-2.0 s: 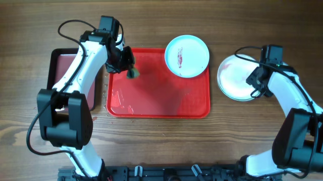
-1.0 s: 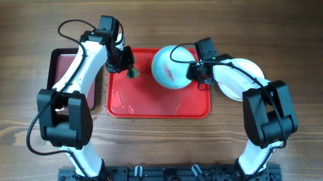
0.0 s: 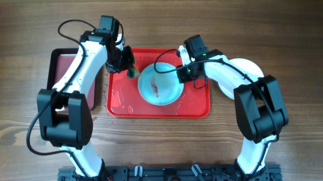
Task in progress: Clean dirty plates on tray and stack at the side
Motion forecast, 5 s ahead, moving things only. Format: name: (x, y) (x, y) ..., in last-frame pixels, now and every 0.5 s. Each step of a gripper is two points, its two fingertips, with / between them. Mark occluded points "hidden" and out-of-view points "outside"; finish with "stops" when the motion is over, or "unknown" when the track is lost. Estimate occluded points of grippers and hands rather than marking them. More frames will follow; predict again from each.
light blue plate: (160, 84) (151, 80) (151, 80) (150, 79) (152, 82) (152, 84) (151, 86) (151, 81) (151, 85) (151, 83) (155, 85)
green and yellow sponge: (132, 72) (132, 73) (144, 86) (153, 81) (149, 87) (145, 88) (151, 94) (161, 80) (150, 95) (141, 90) (132, 77)
robot's left gripper: (131, 67)/(131, 67) (131, 68)/(131, 68) (147, 81)/(147, 81) (151, 75)/(151, 75) (151, 82)/(151, 82) (156, 73)/(156, 73) (153, 94)/(153, 94) (163, 76)/(163, 76) (142, 96)/(142, 96) (160, 76)/(160, 76) (121, 65)/(121, 65)
robot's right gripper: (180, 78)/(180, 78) (172, 83)/(172, 83) stops

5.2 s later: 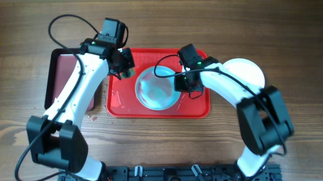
light blue plate: (158, 87) (173, 66) (182, 54) (180, 58) (176, 71) (209, 72) (240, 68) (241, 73) (241, 79) stops
green and yellow sponge: (128, 73) (132, 77) (134, 79) (134, 79) (134, 79) (134, 79) (122, 80) (100, 82) (78, 84) (72, 85) (68, 87)
robot's left gripper: (125, 65)/(125, 65) (133, 75)/(133, 75) (133, 75)/(133, 75) (133, 74)/(133, 74) (133, 74)/(133, 74) (133, 74)/(133, 74) (133, 74)/(133, 74) (103, 71)/(103, 71) (72, 80)/(74, 79) (60, 85)/(80, 70) (101, 80)/(128, 77)
robot's right gripper: (179, 88)/(179, 88) (201, 62)/(201, 62) (194, 47)/(194, 47) (190, 46)/(190, 46) (187, 53)/(187, 53) (213, 70)/(213, 70) (265, 91)/(267, 93) (220, 64)/(236, 68) (198, 67)/(216, 68) (197, 66)/(218, 68) (200, 64)/(224, 66)

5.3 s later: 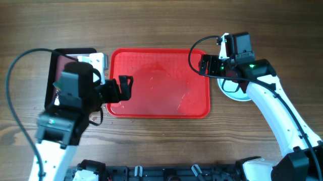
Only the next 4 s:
robot's left gripper: (105, 77)/(131, 76) (89, 91)/(115, 93) (91, 95)/(117, 99) stops
robot's right gripper: (200, 64)/(224, 66) (200, 64)/(224, 66) (200, 64)/(224, 66) (200, 64)/(224, 66) (204, 63)/(228, 65) (204, 52)/(229, 54) (226, 79)/(254, 79) (218, 95)/(243, 92) (217, 96)/(242, 92)

